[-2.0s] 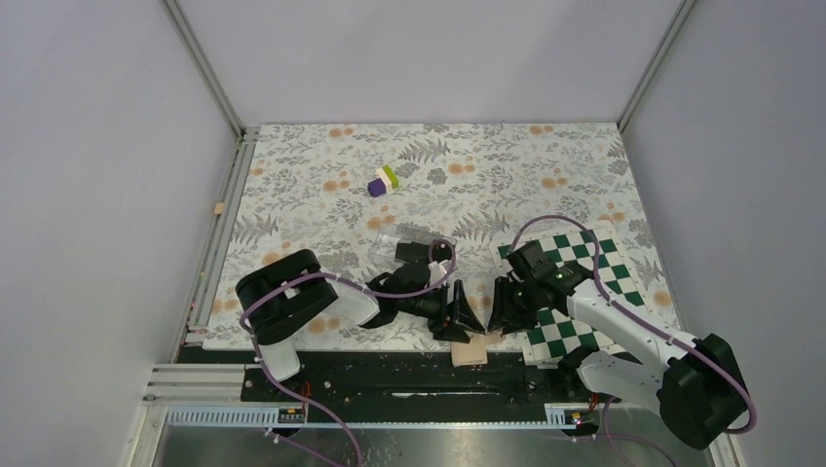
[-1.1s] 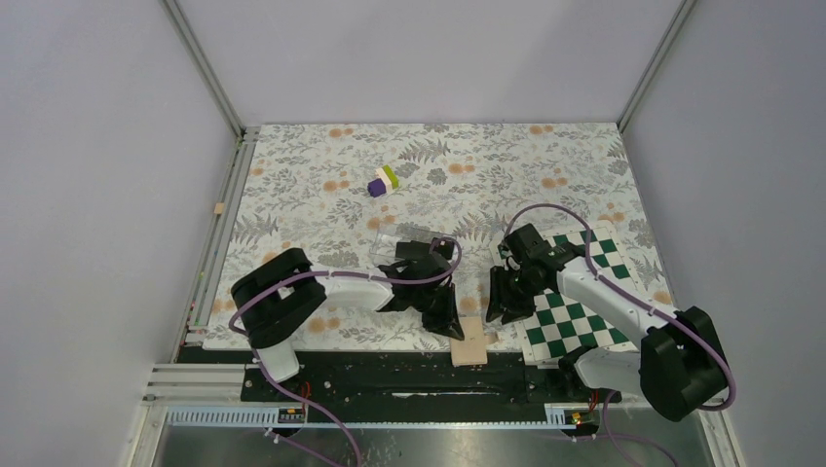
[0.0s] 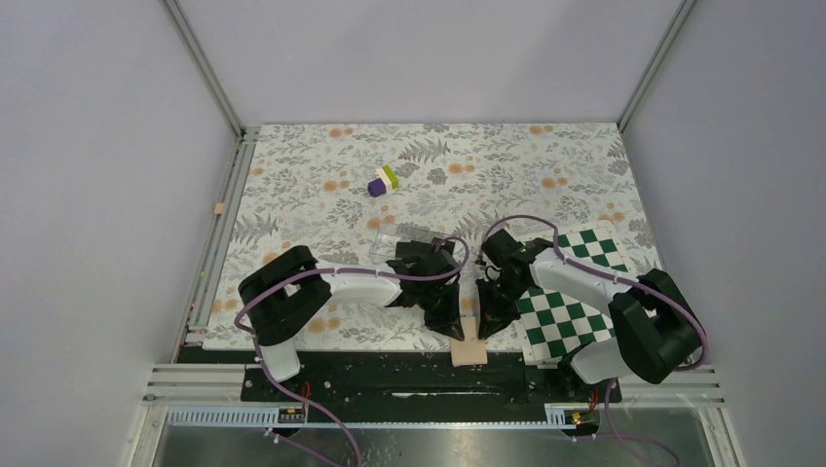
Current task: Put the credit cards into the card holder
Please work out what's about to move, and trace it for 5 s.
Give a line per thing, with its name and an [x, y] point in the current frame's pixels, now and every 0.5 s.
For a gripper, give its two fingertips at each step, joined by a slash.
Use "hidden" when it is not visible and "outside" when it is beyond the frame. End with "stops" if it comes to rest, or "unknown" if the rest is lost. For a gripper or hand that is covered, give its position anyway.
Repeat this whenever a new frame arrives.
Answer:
robot's right gripper: [480, 337]/[480, 337] [458, 342]/[475, 345] [457, 330]/[472, 333] [470, 324]/[478, 325] [487, 332]/[488, 332] [498, 333]/[498, 333] [483, 336]/[483, 336] [480, 337]/[480, 337] stops

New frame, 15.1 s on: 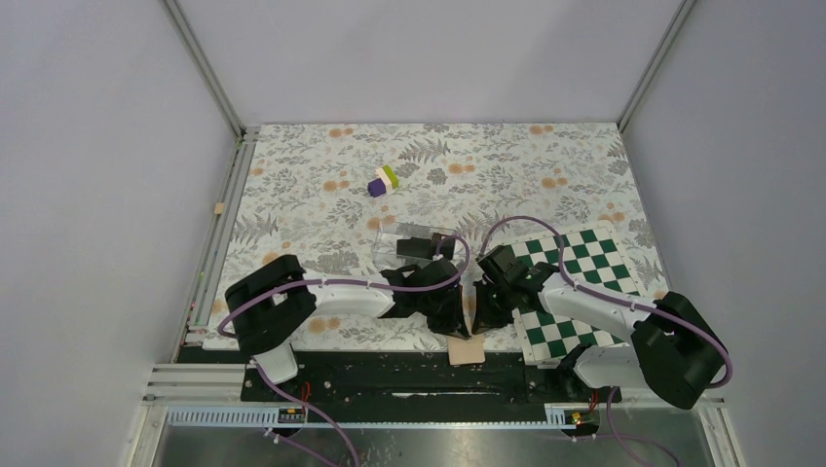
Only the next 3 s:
robot's left gripper: [467, 336]/[468, 336] [466, 339]/[467, 339] [466, 339]/[466, 339] [460, 336]/[475, 335] [368, 243]/[390, 236] [289, 250]/[325, 246] [278, 227]/[313, 222]
robot's right gripper: [474, 331]/[474, 331] [471, 331]/[471, 331] [471, 338]/[471, 338] [474, 332]/[474, 332] [490, 268]/[524, 272] [540, 248]/[575, 253] [545, 232]/[579, 238]

